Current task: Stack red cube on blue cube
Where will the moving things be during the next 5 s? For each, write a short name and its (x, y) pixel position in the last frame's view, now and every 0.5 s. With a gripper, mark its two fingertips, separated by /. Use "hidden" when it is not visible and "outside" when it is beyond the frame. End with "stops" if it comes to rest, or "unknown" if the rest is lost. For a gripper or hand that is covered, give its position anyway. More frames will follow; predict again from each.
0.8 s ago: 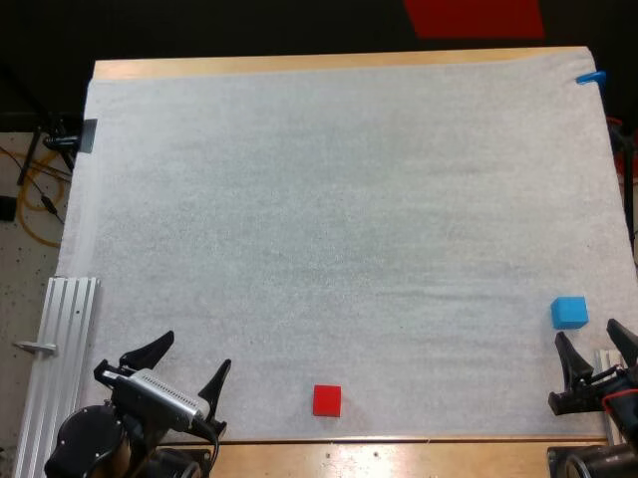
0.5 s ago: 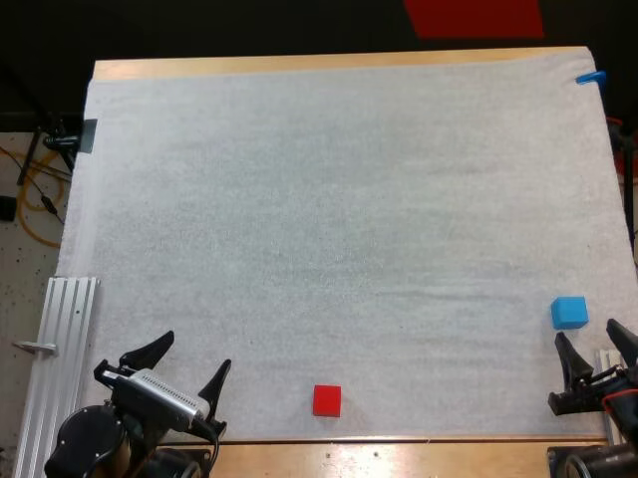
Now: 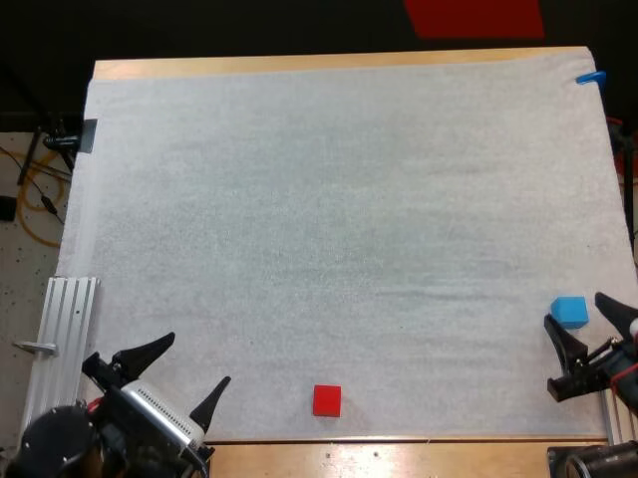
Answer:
robot's left gripper: (196, 380)/(196, 342) (198, 411)/(214, 372) (196, 418)/(213, 379) stops
robot's right gripper: (584, 324)/(572, 297) (536, 299)/(511, 282) (449, 339)/(414, 341) (381, 382)/(342, 390) (354, 391)/(315, 400) (343, 392)/(305, 400) (344, 399)/(306, 407) (336, 400)/(309, 405) (357, 347)/(328, 342) (485, 261)/(462, 239) (578, 249)/(565, 219)

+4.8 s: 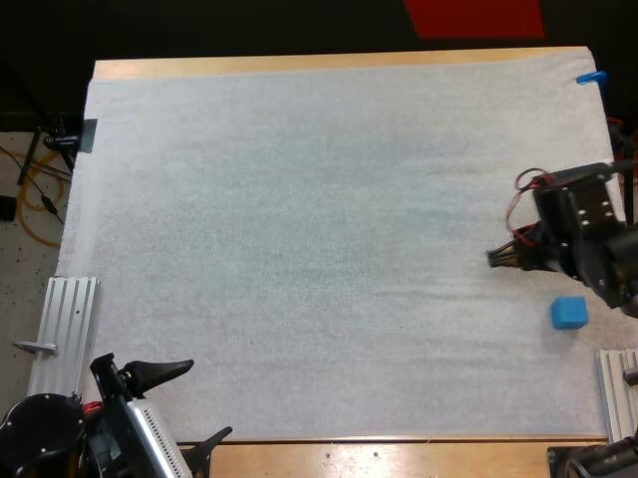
robot's left gripper: (195, 418)/(213, 380) (195, 418)/(213, 380) (195, 418)/(213, 380) (195, 418)/(213, 380) (195, 418)/(213, 380) (195, 418)/(213, 380) (212, 378)/(221, 338) (173, 258)/(162, 210) (137, 300)/(112, 266) (159, 387)/(140, 361) (182, 361)/(167, 325)
robot's right gripper: (548, 249)/(532, 222) (596, 282)/(584, 251) (591, 304)/(582, 275) (584, 317)/(575, 288) (584, 316)/(576, 288) (586, 318)/(573, 277) (609, 258)/(598, 216) (631, 220)/(624, 176) outside outside (619, 336)/(620, 306)

